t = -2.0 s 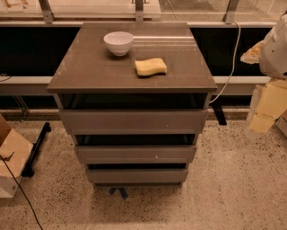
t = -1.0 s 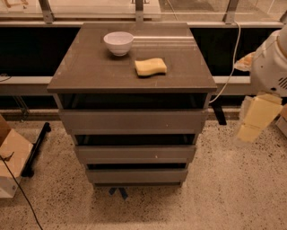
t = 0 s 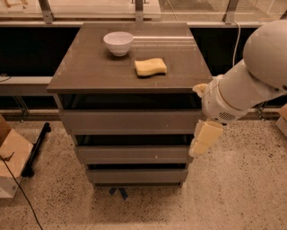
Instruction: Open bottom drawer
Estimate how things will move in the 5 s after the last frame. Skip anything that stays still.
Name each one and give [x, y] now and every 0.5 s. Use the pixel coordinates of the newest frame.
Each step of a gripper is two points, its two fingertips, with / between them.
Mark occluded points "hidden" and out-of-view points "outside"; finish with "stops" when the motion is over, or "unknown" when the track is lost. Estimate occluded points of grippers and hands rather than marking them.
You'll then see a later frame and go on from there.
robot gripper with yellow fingers: [194, 89]/[192, 155] [184, 98]/[184, 157] [180, 104]/[180, 157] [178, 112]/[176, 164] [176, 121]/[172, 171] [173, 129]/[168, 177] [170, 137]/[164, 182] [168, 140]/[162, 181] [169, 142]/[161, 182] [168, 149]/[159, 187] [168, 154]/[157, 190]

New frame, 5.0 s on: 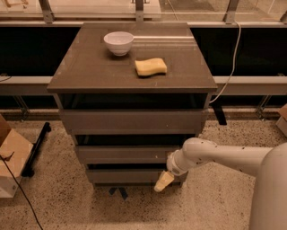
robot gripper with yellow fingers: [168, 154]/[157, 190] [167, 158]/[155, 193] [166, 163]/[154, 196] [167, 166]/[154, 197] [169, 168]/[155, 197] [170, 167]/[156, 195] [170, 166]/[157, 191] [170, 166]/[156, 191] [168, 166]/[154, 192] [167, 166]/[152, 192] [166, 167]/[152, 190]

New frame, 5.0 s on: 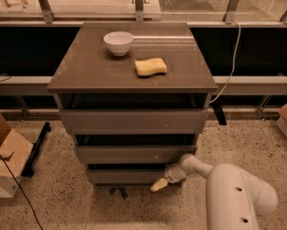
robot gripper with yellow fingers: [166, 167]/[152, 190] [163, 169]/[156, 183] [161, 172]/[157, 181] [160, 174]/[156, 182] [159, 176]/[156, 183] [160, 174]/[155, 185] [164, 170]/[152, 195] [164, 170]/[154, 200] [164, 172]/[156, 198] [162, 177]/[158, 189] [161, 178]/[159, 186]

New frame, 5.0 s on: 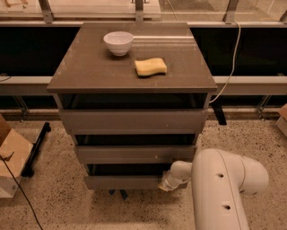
robot gripper with yellow fingers: [161, 178]/[159, 186] [161, 178]/[159, 186] [161, 178]/[159, 186] [162, 177]/[158, 191] [164, 172]/[156, 204] [163, 171]/[155, 200] [160, 174]/[156, 189] [161, 173]/[156, 193] [164, 170]/[157, 199] [163, 176]/[159, 196] [163, 182]/[161, 192]

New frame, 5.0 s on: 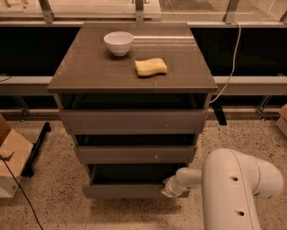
grey bottom drawer: [136, 183] [136, 184] [136, 186] [136, 187] [136, 187] [136, 187] [136, 187] [136, 187] [136, 187] [136, 190] [136, 192]
robot gripper with yellow fingers: [163, 182]/[161, 192] [163, 185]/[161, 193] [163, 189]/[161, 198] [162, 191]/[161, 199] [162, 191]/[161, 200] [168, 183]/[161, 212] [170, 180]/[160, 216] [169, 183]/[161, 211] [166, 190]/[163, 202] [169, 195]/[165, 207] [170, 199]/[166, 213]

